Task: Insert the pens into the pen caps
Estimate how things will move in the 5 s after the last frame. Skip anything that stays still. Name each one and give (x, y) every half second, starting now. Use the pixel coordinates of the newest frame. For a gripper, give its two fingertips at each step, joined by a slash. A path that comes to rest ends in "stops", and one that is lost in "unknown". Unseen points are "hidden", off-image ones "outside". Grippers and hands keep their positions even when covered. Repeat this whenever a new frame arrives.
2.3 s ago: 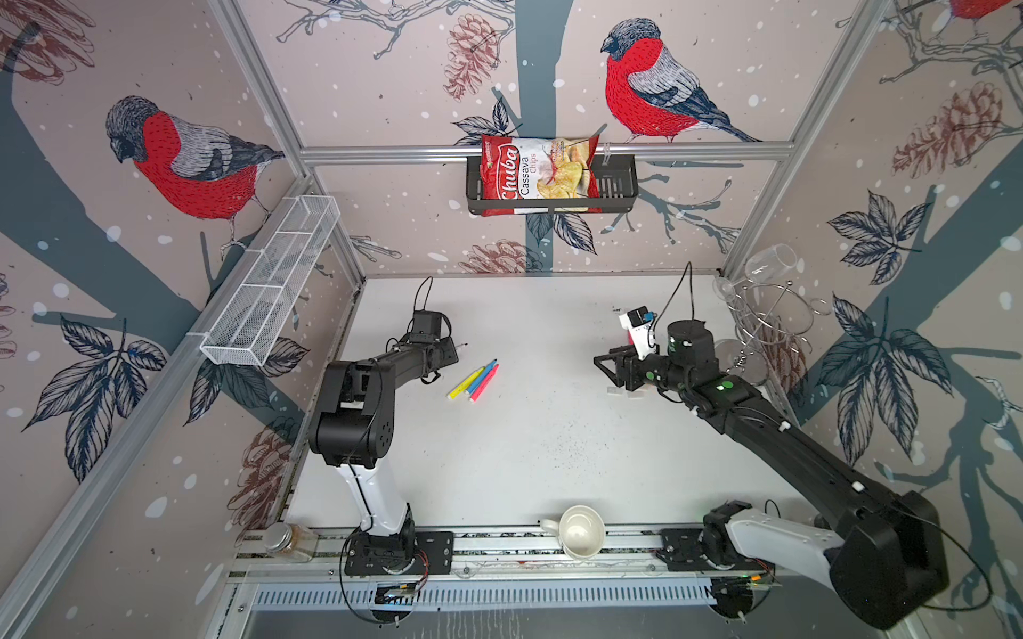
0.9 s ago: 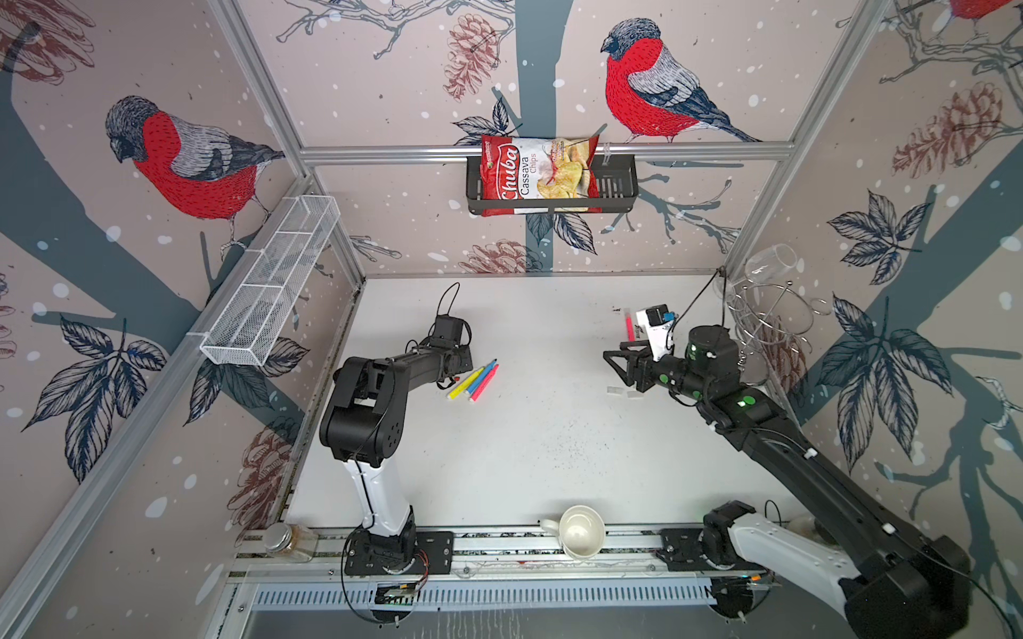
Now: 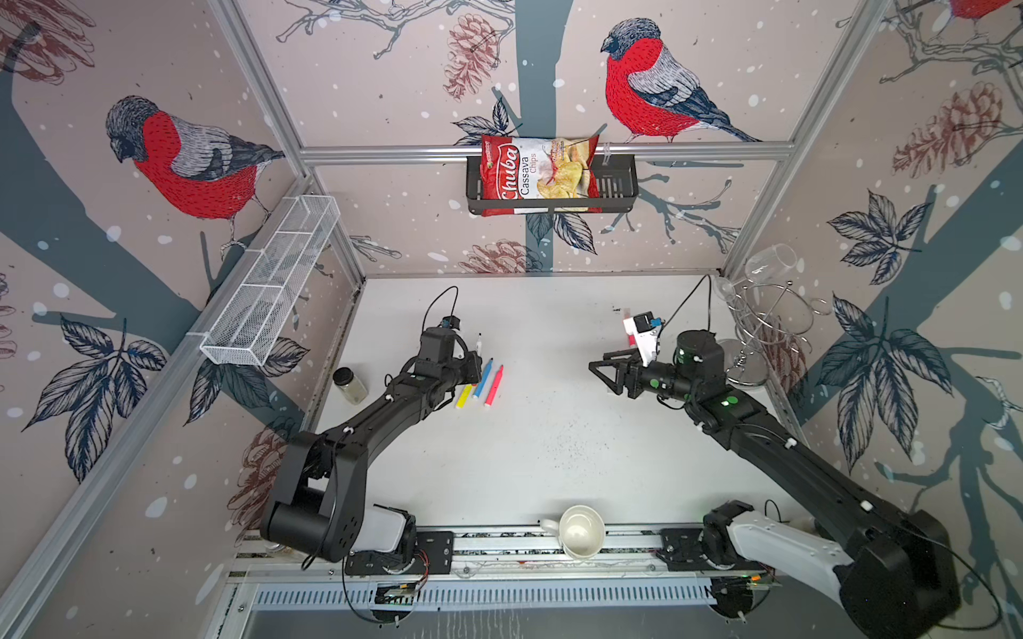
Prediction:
white marker pen: (478, 353) (513, 356) (540, 367) (546, 366) (549, 363) (556, 365) (553, 367) (552, 367) (552, 368) (548, 371) (543, 375)
robot's left gripper: (475, 361)/(480, 361) (510, 367)/(515, 368) (537, 378)/(541, 380) (545, 378)/(549, 380) (543, 381)/(554, 388) (536, 387)/(549, 396) (538, 390)/(551, 400) (545, 388)/(558, 398) (550, 384)/(561, 393) (552, 390)/(556, 394) (546, 396)/(550, 399)
robot's right gripper: (590, 365)/(604, 357) (554, 373)/(563, 365) (539, 370)/(546, 363) (541, 367)/(542, 366) (544, 363)/(545, 361) (554, 355)/(556, 353) (546, 360)/(548, 358) (548, 364)/(550, 361) (547, 368)/(549, 365) (543, 373)/(546, 368) (608, 338)/(632, 340)

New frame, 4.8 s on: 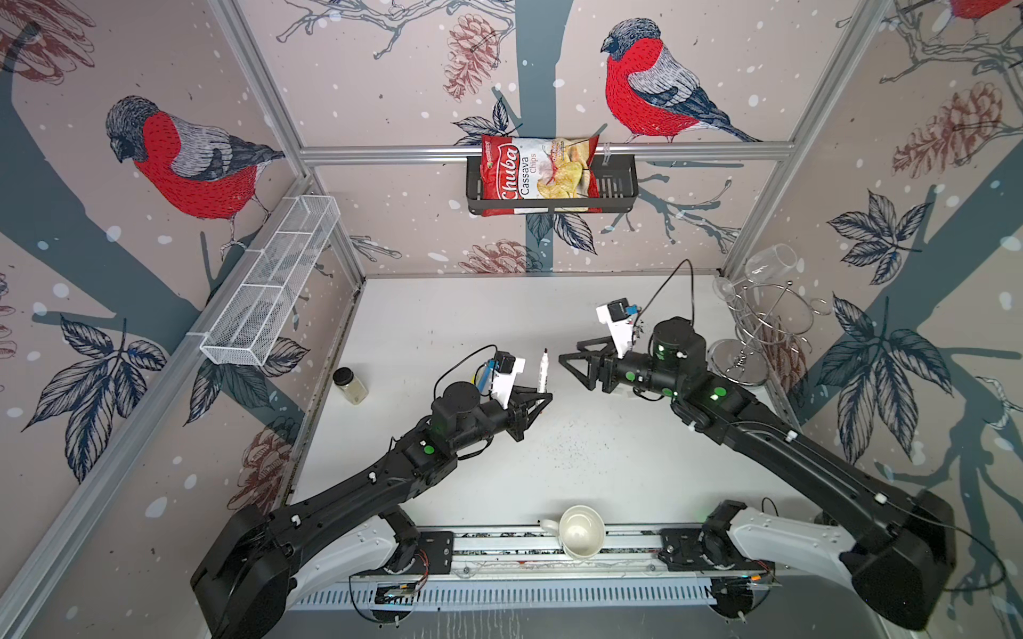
robot's right gripper: (560, 358)/(576, 346) (639, 350)/(664, 363) (639, 368)/(663, 382) (630, 371)/(653, 383) (613, 369)/(634, 379) (606, 365)/(628, 374) (611, 359)/(634, 365) (596, 368)/(617, 373) (609, 366)/(631, 372) (615, 359)/(636, 365) (617, 349)/(639, 355)

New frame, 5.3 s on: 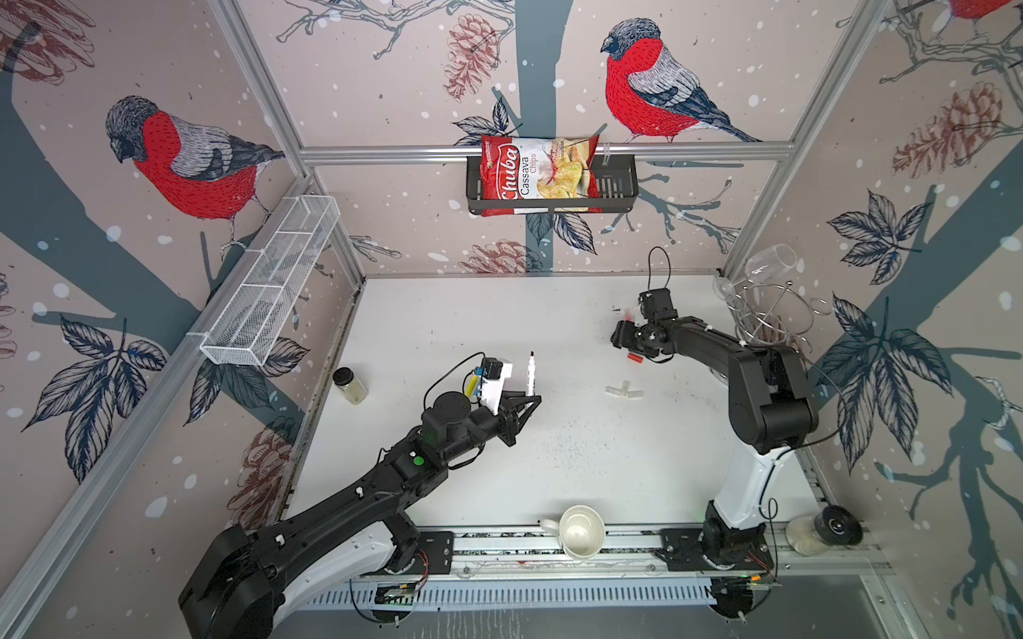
robot's right gripper: (611, 339)/(632, 345) (607, 344)/(628, 349) (609, 353)/(629, 358) (610, 360)/(632, 365) (623, 361)/(646, 368) (631, 374)/(651, 382) (626, 366)/(644, 374) stops

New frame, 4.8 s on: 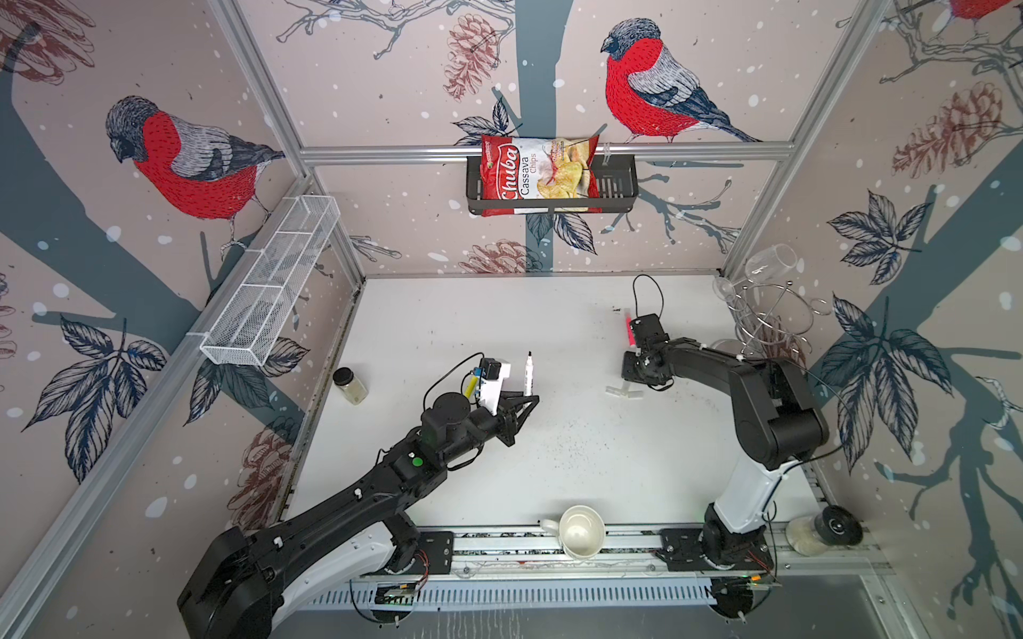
white marker pen: (529, 377) (529, 378) (537, 388) (557, 398) (578, 397) (582, 394) (580, 394) stops
red pen cap: hidden hidden (622, 340) (609, 348) (588, 353) (583, 356) (582, 357) (581, 358) stops
robot's left gripper: (533, 395)/(538, 398) (533, 396)/(538, 399) (534, 403)/(539, 406) (562, 427)/(567, 430) (582, 417)/(585, 421) stops
robot's right gripper: (628, 373)/(640, 376) (631, 374)/(636, 375) (625, 340)/(630, 341) (606, 346)/(609, 346) (587, 347)/(589, 346) (582, 351)/(583, 349) (581, 353)/(582, 351) (580, 353)/(581, 351) (580, 355)/(581, 352) (576, 362)/(577, 359) (574, 366)/(575, 362)

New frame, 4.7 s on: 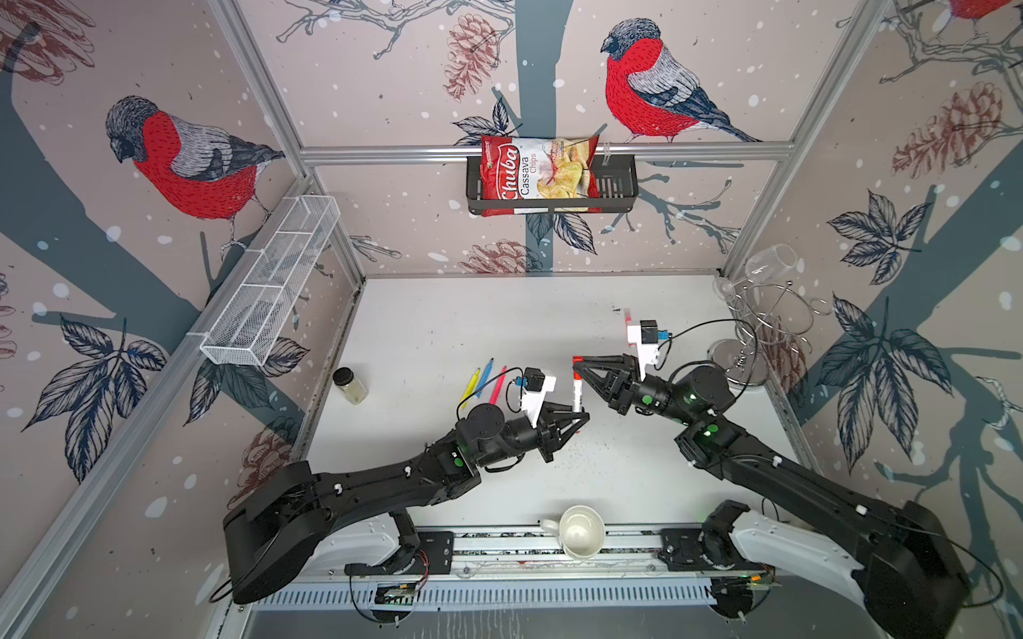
white marker pen: (577, 393) (573, 385) (570, 382) (572, 389) (575, 392) (575, 397) (566, 409) (561, 409) (554, 396) (547, 377) (552, 372)
red pen cap: (577, 367) (573, 358) (568, 356) (572, 364) (576, 366) (577, 372) (572, 385) (568, 385) (556, 373) (542, 353) (549, 345)
robot's left gripper: (584, 410)/(588, 414) (582, 402)/(585, 406) (578, 399)/(581, 403) (581, 406)/(584, 410) (584, 405)/(587, 409) (581, 410)/(585, 414) (567, 423)/(571, 427) (562, 422)/(565, 426) (560, 402)/(564, 406) (556, 391)/(560, 395) (558, 391)/(562, 395)
robot's right gripper: (575, 365)/(575, 361) (570, 377)/(571, 371) (577, 374)/(581, 358) (560, 349)/(566, 336) (561, 360)/(562, 354) (560, 367)/(561, 363) (556, 382)/(557, 378) (550, 382)/(552, 378) (559, 384)/(566, 368) (562, 384)/(569, 367) (543, 386)/(547, 375)

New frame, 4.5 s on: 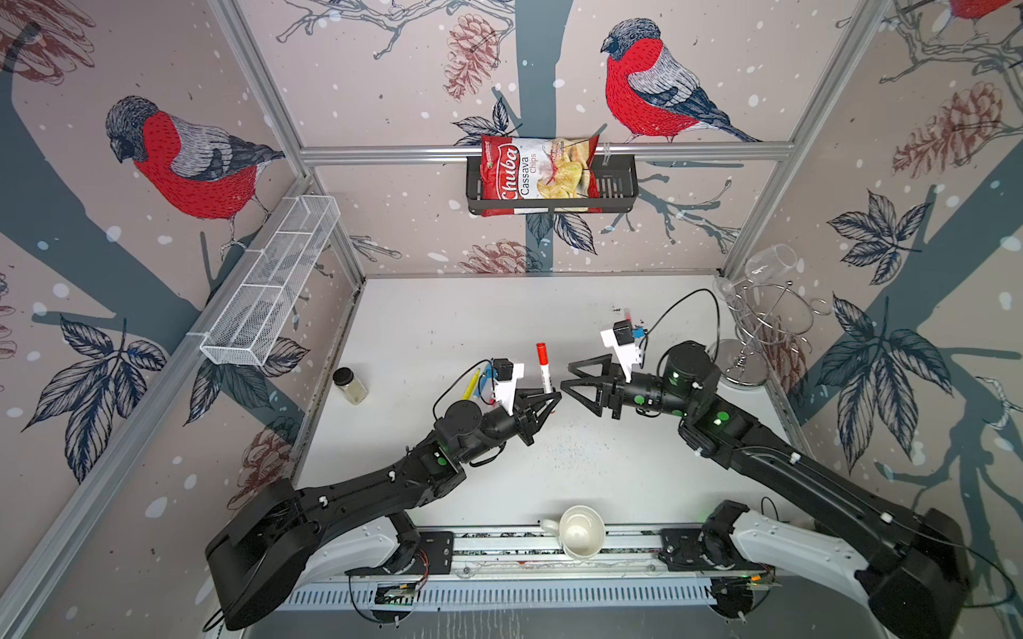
white marker pen: (547, 377) (552, 372) (558, 367) (568, 359) (593, 341) (611, 332) (624, 331) stops
red pen cap: (542, 353) (549, 345) (556, 337) (566, 327) (587, 315) hidden hidden hidden hidden hidden (619, 312)
robot's left gripper: (556, 391)/(560, 395) (558, 391)/(562, 395) (558, 391)/(562, 394) (544, 388)/(556, 396) (527, 394)/(541, 401) (519, 397)/(533, 404) (517, 396)/(530, 403) (516, 397)/(530, 404) (516, 395)/(530, 402) (517, 385)/(534, 391) (499, 381)/(517, 383)
robot's right gripper: (562, 383)/(569, 367) (543, 386)/(547, 375) (543, 383)/(545, 379) (562, 353)/(566, 350) (586, 339)/(591, 338) (607, 330)/(612, 330) (619, 328)/(624, 327) (619, 325)/(628, 324) (621, 322)/(631, 321) (615, 328)/(626, 327) (609, 340)/(623, 339)

